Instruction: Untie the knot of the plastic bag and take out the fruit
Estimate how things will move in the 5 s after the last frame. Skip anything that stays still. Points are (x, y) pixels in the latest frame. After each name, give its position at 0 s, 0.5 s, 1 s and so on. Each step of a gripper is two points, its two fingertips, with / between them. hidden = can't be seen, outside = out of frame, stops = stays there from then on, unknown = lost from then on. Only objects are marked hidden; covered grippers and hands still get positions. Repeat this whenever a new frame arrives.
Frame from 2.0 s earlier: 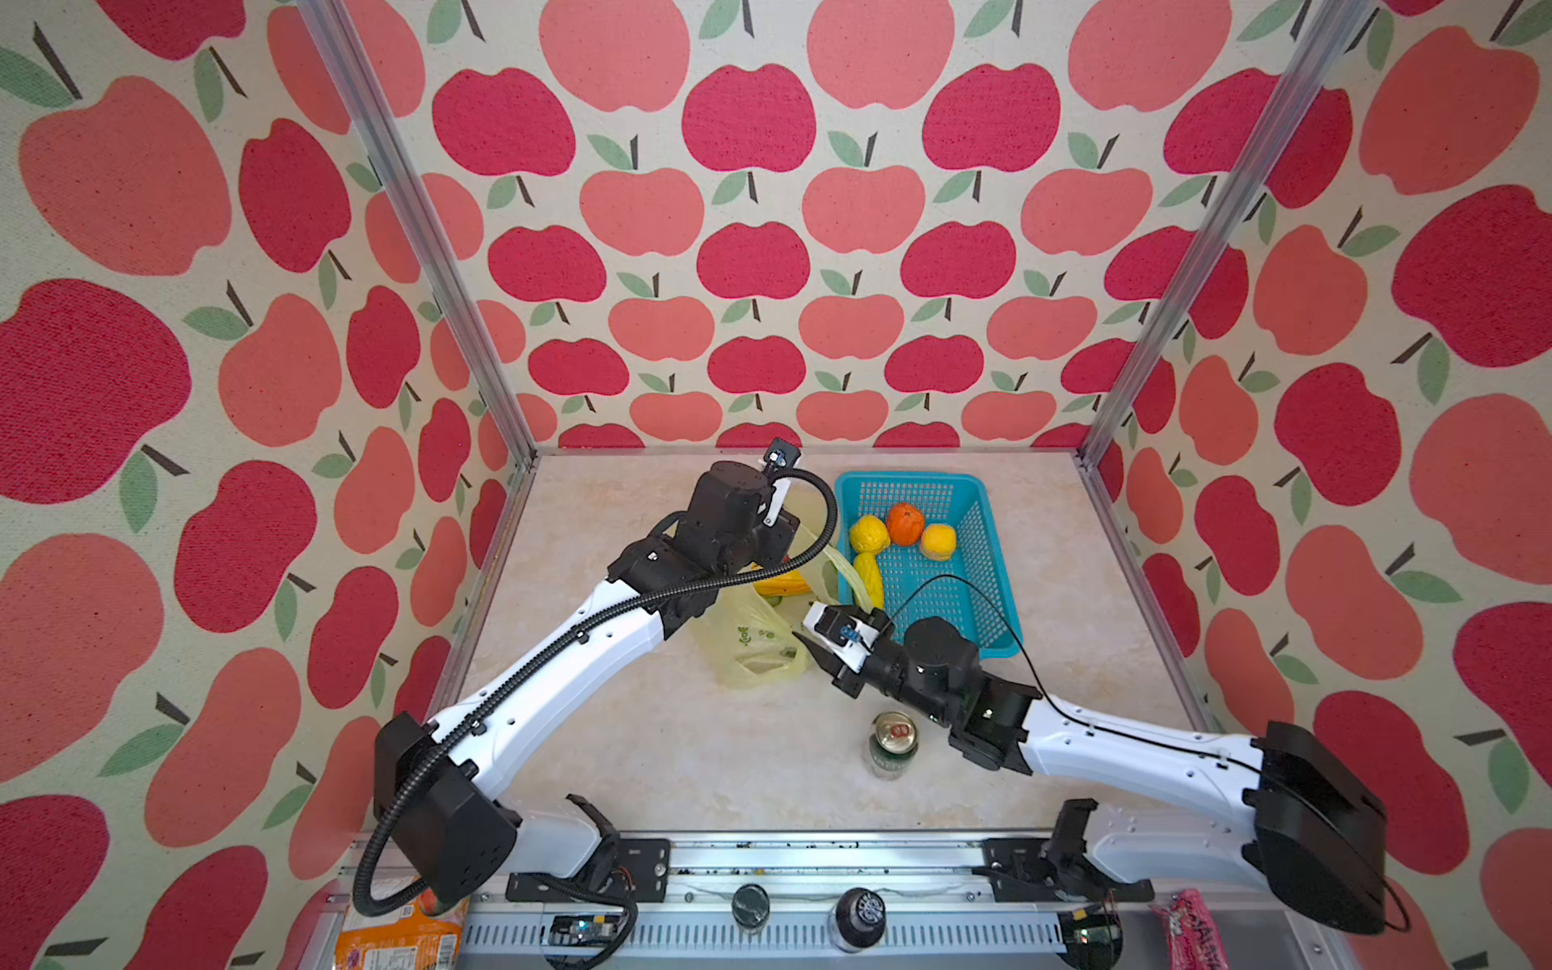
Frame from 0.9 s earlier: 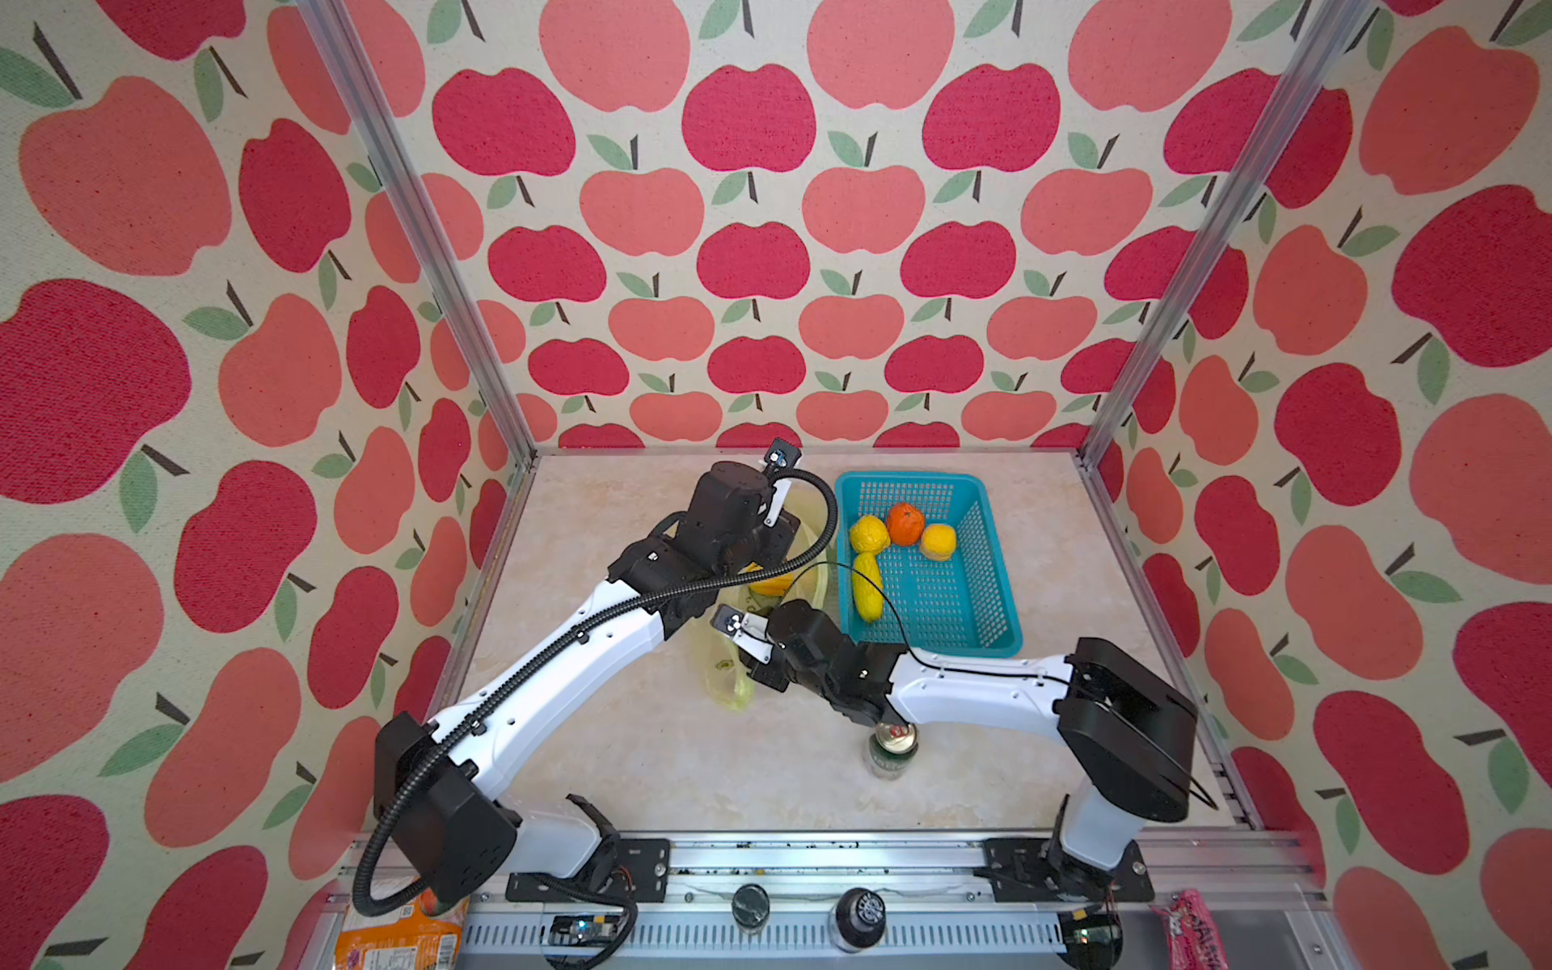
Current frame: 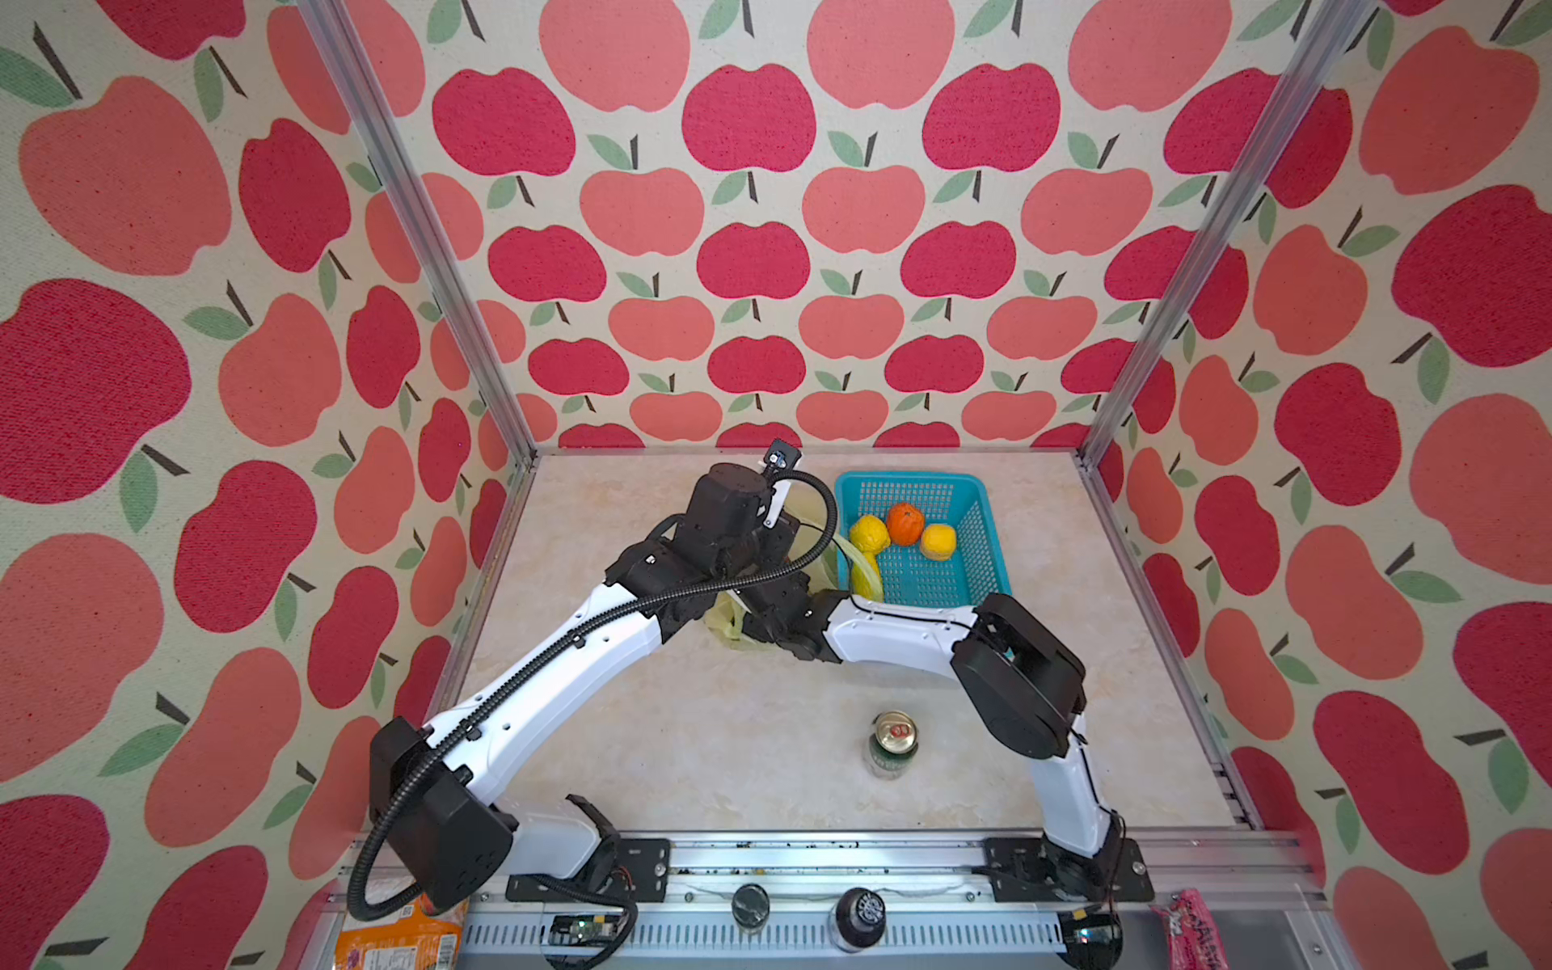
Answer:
orange-yellow mango: hidden hidden hidden hidden hidden hidden (924, 565) (955, 549) (935, 550) (906, 569) (897, 577)
right gripper: (742, 601)/(769, 577) (751, 591)/(779, 568) (759, 582)/(787, 560) (763, 582)/(790, 560) (790, 589)/(817, 568) (849, 588)/(878, 570) (907, 587)/(938, 572) (945, 567)/(976, 558) (925, 564)/(954, 558) (898, 577)/(924, 562) (904, 571)/(929, 549)

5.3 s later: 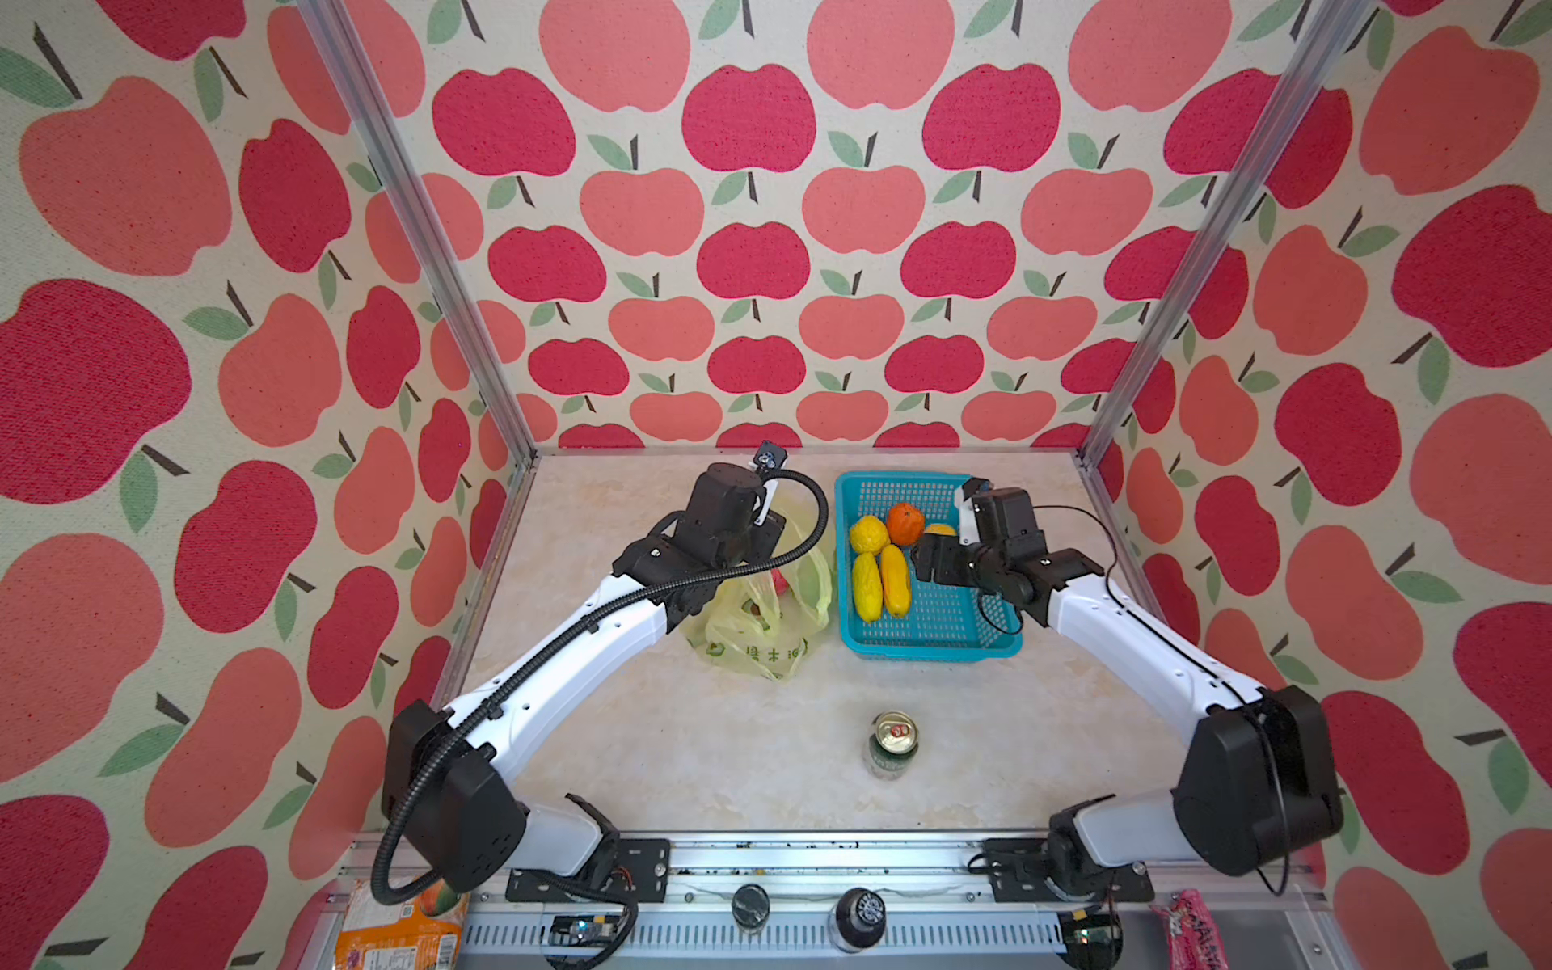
left gripper: (769, 536)/(778, 541) (788, 512)/(798, 517) (777, 530)/(786, 535) (778, 538)/(788, 543) (774, 545)/(784, 550) (759, 548)/(769, 553) (739, 539)/(748, 544) stops
right gripper: (914, 563)/(938, 538) (924, 572)/(955, 563) (803, 620)/(846, 601) (766, 650)/(803, 622) (818, 607)/(841, 592) (858, 575)/(871, 570) (858, 578)/(873, 571) (824, 614)/(851, 598) (790, 635)/(824, 611) (757, 623)/(788, 599) (730, 655)/(757, 618)

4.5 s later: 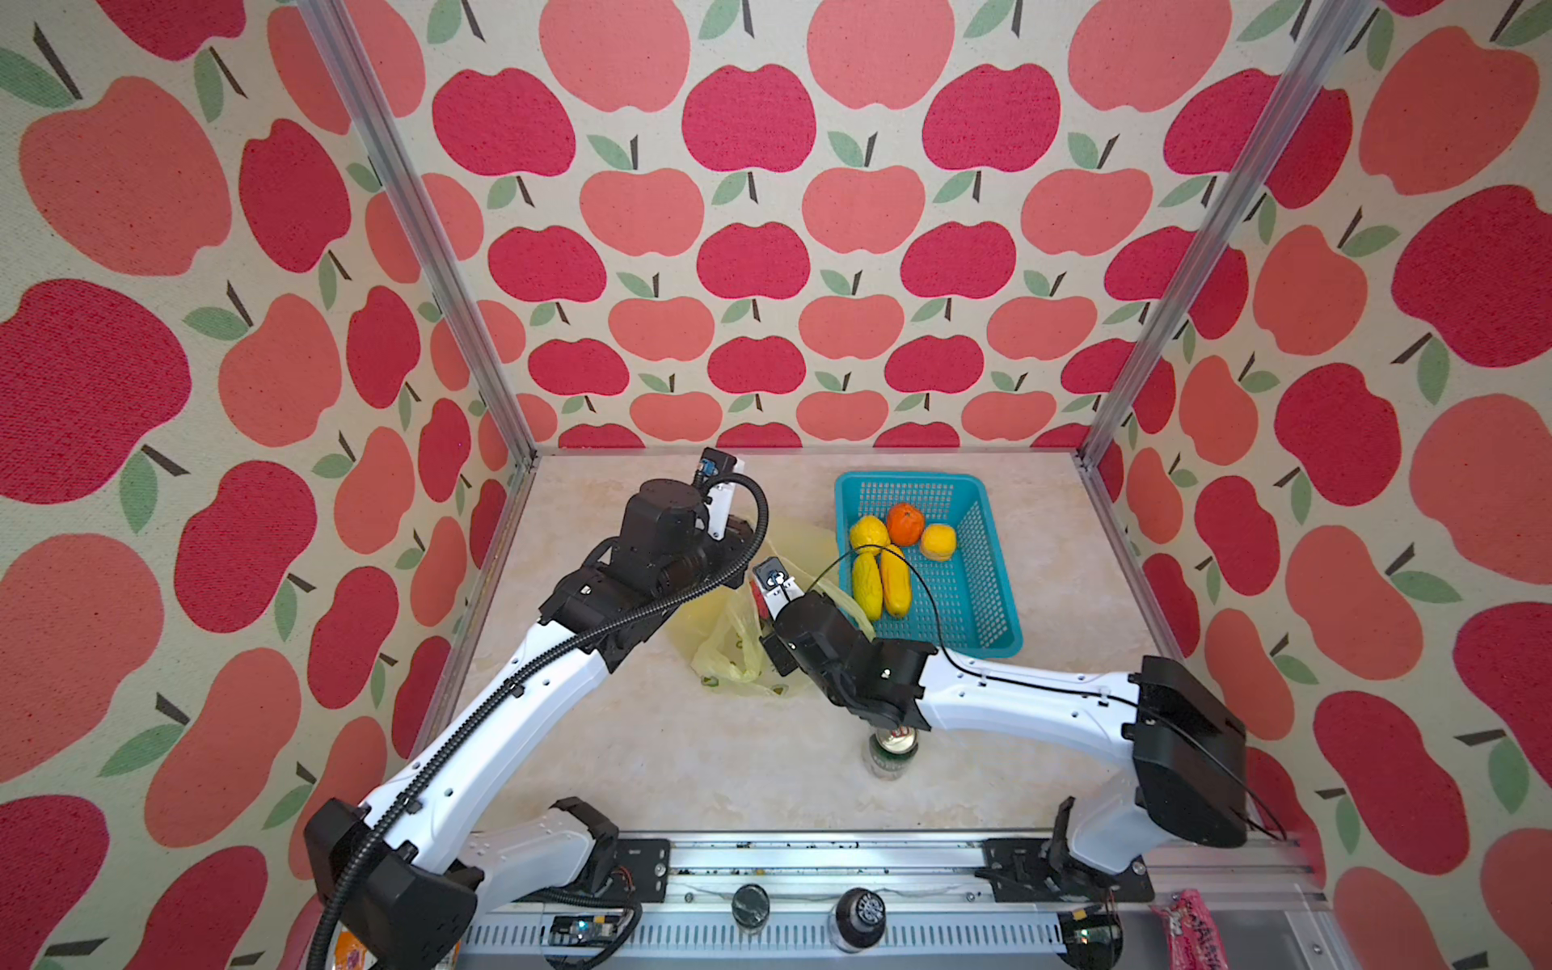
right gripper: (757, 623)/(788, 599) (730, 655)/(757, 618) (720, 623)/(750, 596) (738, 603)/(769, 581) (745, 599)/(775, 580) (734, 611)/(760, 594) (681, 655)/(706, 643) (713, 677)/(737, 655) (772, 638)/(805, 618) (758, 620)/(789, 600) (716, 632)/(747, 608)

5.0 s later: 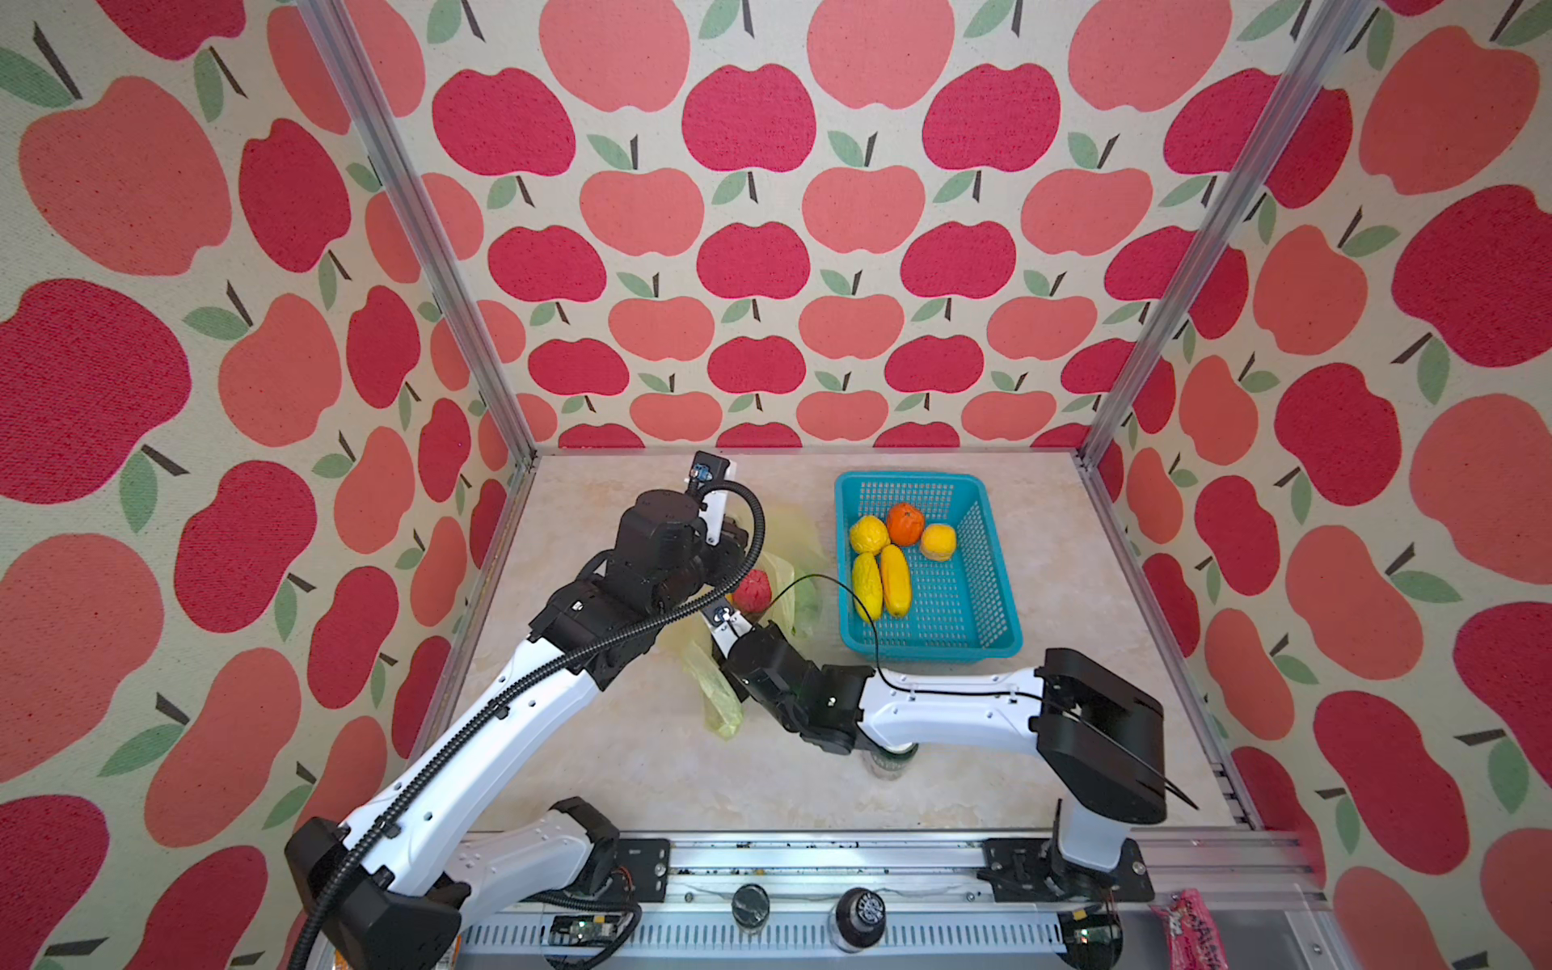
red apple: (752, 589) (750, 584) (752, 582) hidden hidden (866, 578) (1020, 551) (960, 561) (931, 571) (929, 587) (927, 590)
right gripper: (713, 633)/(744, 609) (716, 612)/(750, 587) (730, 599)/(764, 577) (736, 599)/(769, 576) (759, 603)/(791, 580) (848, 593)/(886, 577) (990, 559)/(1042, 556) (944, 574)/(979, 566) (917, 580)/(948, 567) (915, 580)/(948, 567) (898, 572)/(938, 558)

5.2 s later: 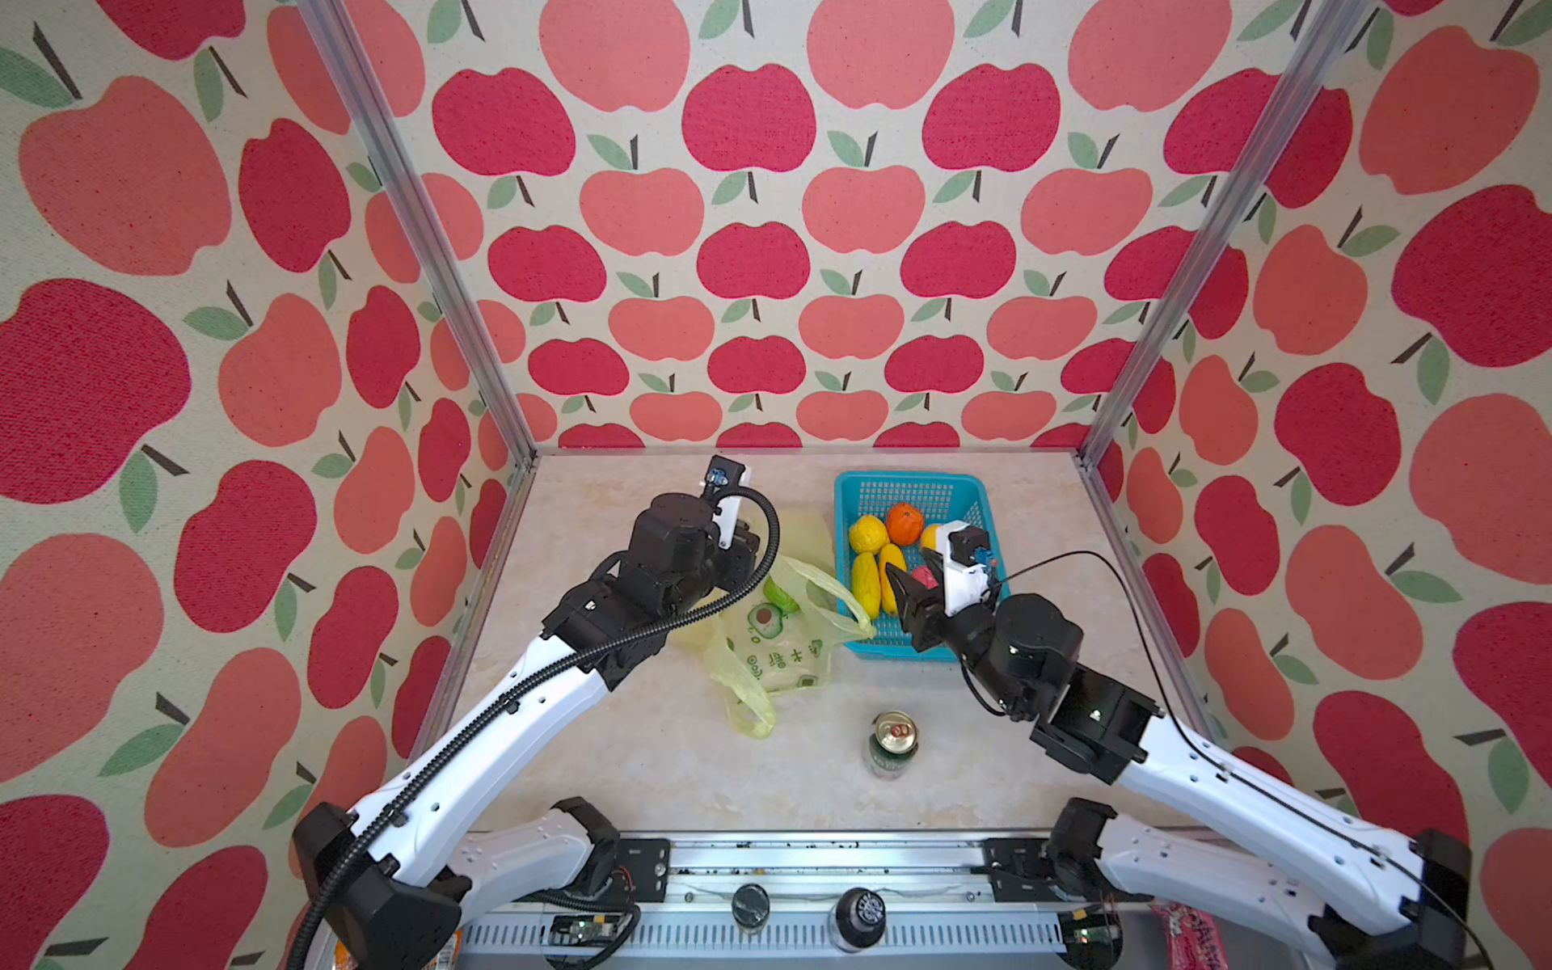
green fruit: (778, 594) hidden hidden hidden hidden hidden hidden hidden (803, 599) (936, 543) (960, 550)
left gripper: (744, 548)/(754, 553) (744, 549)/(754, 554) (744, 550)/(754, 555) (746, 560)/(756, 565) (750, 574)/(760, 579) (756, 578)/(765, 583) (762, 576)/(772, 581) (763, 572)/(773, 577) (757, 567)/(766, 572) stops
right gripper: (888, 567)/(931, 553) (818, 590)/(857, 572) (749, 614)/(783, 592) (737, 617)/(771, 591) (742, 609)/(775, 583) (754, 603)/(784, 577) (765, 602)/(794, 577) (771, 610)/(801, 585) (786, 616)/(820, 594) (912, 558)/(963, 546) (941, 565)/(980, 558)

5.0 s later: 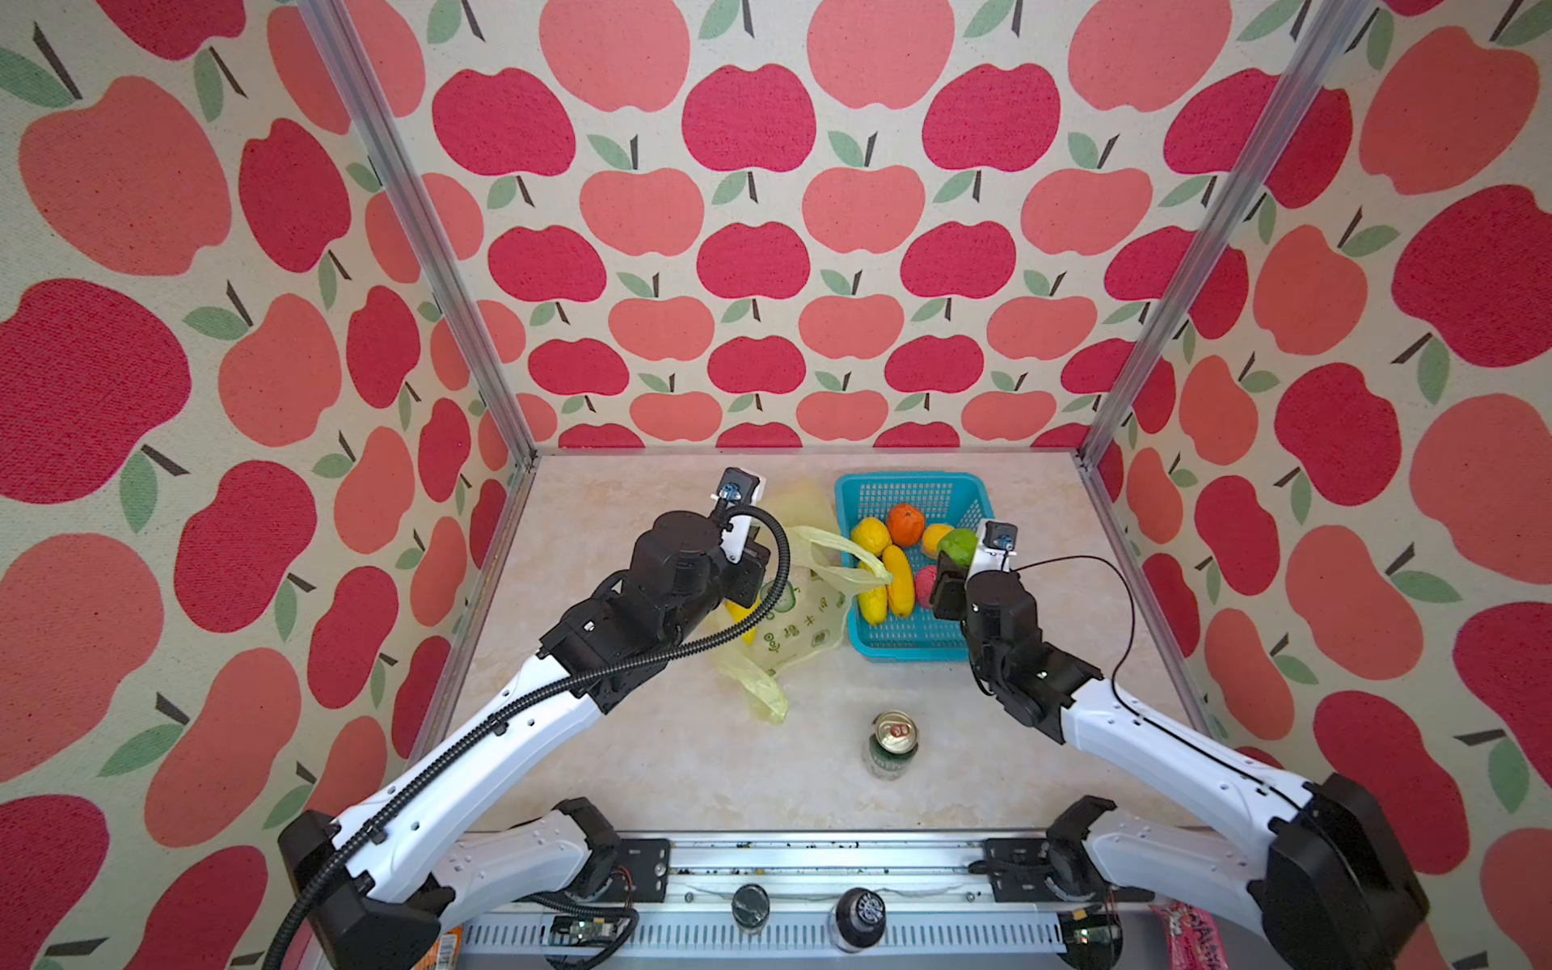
pale yellow plastic bag: (781, 606) (781, 606) (781, 606) (781, 606) (781, 606) (777, 603) (773, 600) (768, 596) (768, 588) (765, 583) (756, 566)
yellow fruit: (737, 609) (737, 609) (737, 609) (737, 609) (737, 609) hidden hidden hidden hidden (766, 597) (834, 562)
left gripper: (754, 560)/(764, 565) (754, 560)/(764, 565) (754, 560)/(764, 565) (754, 560)/(764, 565) (754, 560)/(764, 565) (751, 562)/(761, 567) (748, 564)/(758, 569) (748, 566)/(758, 571) (749, 567)/(759, 572) (748, 547)/(757, 552) (724, 529)/(733, 534)
right gripper: (941, 565)/(980, 558) (942, 570)/(981, 562) (943, 575)/(982, 565) (936, 563)/(982, 558) (841, 609)/(885, 589) (797, 614)/(835, 591) (753, 619)/(784, 593) (738, 608)/(767, 582) (743, 598)/(770, 575) (752, 607)/(778, 586) (818, 580)/(853, 566)

